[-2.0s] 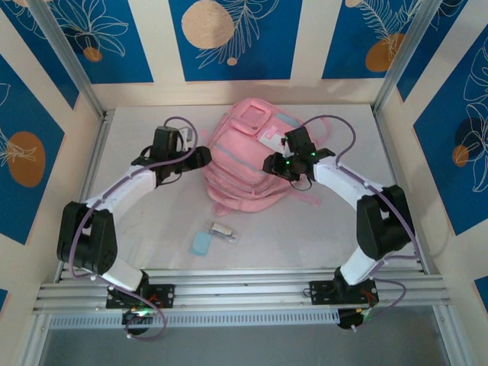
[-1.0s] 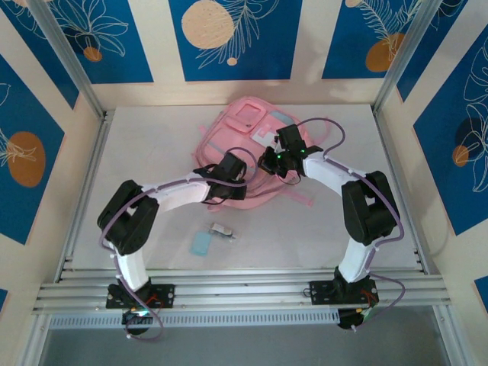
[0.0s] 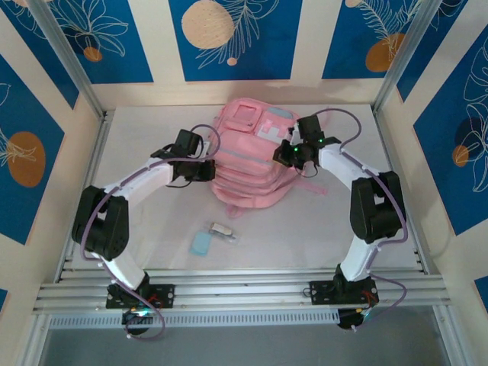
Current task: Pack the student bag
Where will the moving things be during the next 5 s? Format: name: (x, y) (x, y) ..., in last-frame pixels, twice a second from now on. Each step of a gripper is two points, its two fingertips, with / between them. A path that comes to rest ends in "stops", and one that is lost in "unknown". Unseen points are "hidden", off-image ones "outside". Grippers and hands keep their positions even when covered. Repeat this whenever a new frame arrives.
small clear-wrapped stationery item: (223, 232) (223, 232) (223, 232) (223, 232) (223, 232) (223, 232) (223, 232) (223, 232) (244, 212) (276, 191) (312, 196)
robot's left gripper: (213, 174)/(213, 174) (249, 177)/(249, 177) (261, 182)/(261, 182) (247, 183)/(247, 183) (212, 155)/(214, 155) (191, 164)/(217, 163) (169, 176)/(192, 166) (166, 178)/(189, 169) (176, 174)/(197, 167) (222, 156)/(241, 161) (255, 160)/(270, 177)
robot's right gripper: (275, 158)/(275, 158) (291, 144)/(302, 154) (284, 160)/(292, 171) (278, 169)/(279, 170) (276, 168)/(277, 169) (236, 186)/(258, 188) (215, 238)/(234, 221) (219, 235)/(227, 223) (222, 223)/(230, 216) (271, 178)/(281, 179) (316, 183)/(325, 190)

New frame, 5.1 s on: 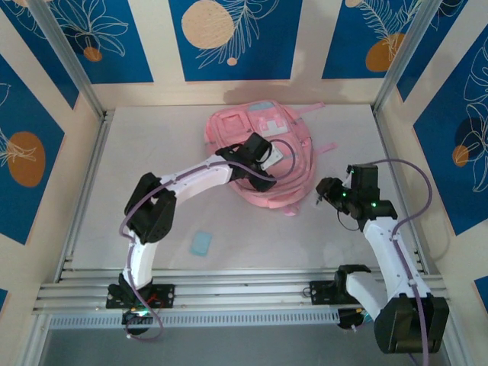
pink backpack: (262, 153) (262, 153) (261, 152) (257, 151) (252, 149) (242, 149) stops
small clear-wrapped stationery item: (319, 197) (317, 198) (293, 187) (267, 162) (258, 157) hidden hidden hidden hidden hidden hidden
robot's left gripper: (256, 164)/(270, 181) (262, 173)/(263, 174) (264, 161)/(265, 162) (266, 153)/(266, 153) (264, 150)/(264, 150) (257, 152)/(257, 152) (248, 151)/(255, 154) (209, 172)/(233, 183) (182, 231)/(207, 238) (187, 245)/(208, 253) (190, 248)/(204, 254)
robot's right gripper: (320, 187)/(328, 193) (318, 187)/(325, 194) (293, 176)/(300, 183) (272, 152)/(276, 160) (265, 148)/(270, 156) (258, 146)/(259, 147) (268, 152)/(281, 161) (274, 159)/(295, 170) (264, 176)/(286, 185) stops

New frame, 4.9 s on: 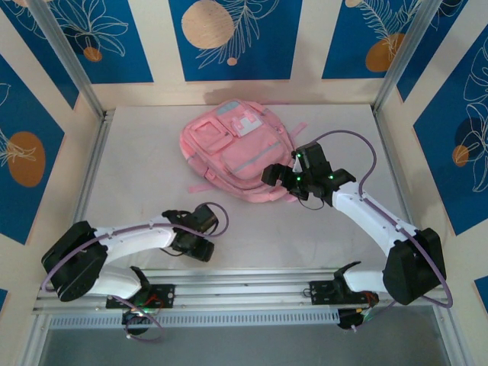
light blue flat pad: hidden hidden (229, 207) (237, 200) (251, 192) (284, 186) (302, 188) (291, 181) (272, 170) (259, 162) (253, 159)
robot's left gripper: (189, 248)/(206, 255) (193, 248)/(202, 251) (219, 218)/(228, 221) (230, 209)/(238, 213) (223, 203)/(247, 213) (241, 178)/(261, 192) (247, 160)/(260, 172) (254, 161)/(254, 161) (252, 154)/(253, 154) stops
robot's right gripper: (265, 178)/(287, 188) (264, 180)/(287, 189) (249, 187)/(264, 193) (242, 191)/(248, 194) (247, 191)/(247, 191) (299, 180)/(300, 180) (314, 186)/(314, 187) (300, 180)/(300, 180) (273, 160)/(273, 160) (260, 162)/(260, 162) (260, 156)/(260, 156)

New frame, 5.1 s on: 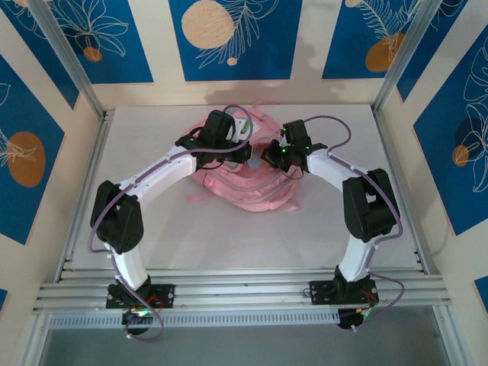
robot's left gripper: (251, 152)/(251, 152) (251, 152)/(251, 152) (253, 152)/(254, 152) (251, 148)/(263, 150) (221, 167)/(237, 171) (227, 178)/(241, 182) (232, 183)/(246, 185) (233, 195)/(243, 198) (230, 188)/(241, 194) (242, 196)/(242, 196) (253, 205)/(253, 205)
robot's right gripper: (263, 158)/(263, 158) (262, 162)/(263, 162) (259, 157)/(273, 162) (273, 164)/(291, 168) (271, 187)/(290, 192) (273, 182)/(293, 191) (269, 180)/(288, 189) (269, 180)/(287, 190) (268, 180)/(287, 190) (265, 182)/(281, 191) (264, 183)/(274, 189)

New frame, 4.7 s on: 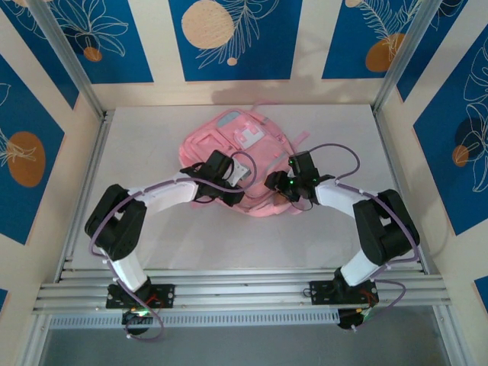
robot's left gripper: (243, 198)/(243, 198) (254, 206)/(258, 207) (236, 184)/(249, 185) (226, 185)/(241, 182) (226, 187)/(239, 183) (227, 183)/(228, 183) (227, 178)/(227, 178) (209, 159)/(219, 156) (193, 186)/(208, 180) (198, 199)/(211, 188) (212, 191)/(212, 191)
robot's right gripper: (266, 184)/(277, 191) (264, 181)/(276, 188) (262, 188)/(276, 192) (248, 199)/(256, 197) (252, 206)/(259, 204) (256, 204)/(256, 204) (281, 178)/(281, 178) (253, 198)/(253, 198) (235, 196)/(235, 196) (227, 198)/(227, 198) (245, 202)/(245, 201)

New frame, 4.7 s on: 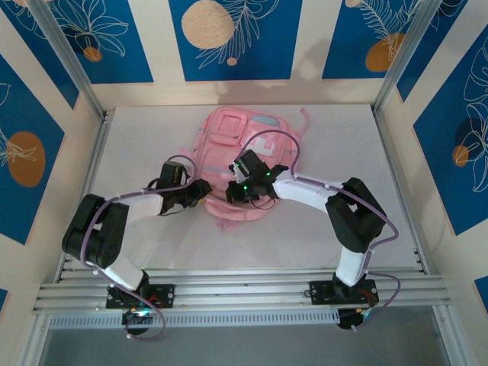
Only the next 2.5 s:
robot's left gripper: (207, 195)/(212, 190) (209, 191)/(210, 190) (211, 187)/(211, 187) (193, 184)/(211, 178) (145, 183)/(173, 183) (144, 174)/(171, 175)
robot's right gripper: (228, 199)/(228, 199) (268, 203)/(268, 202) (275, 181)/(276, 181) (290, 172)/(310, 169) (301, 168)/(322, 165) (309, 175)/(333, 173)

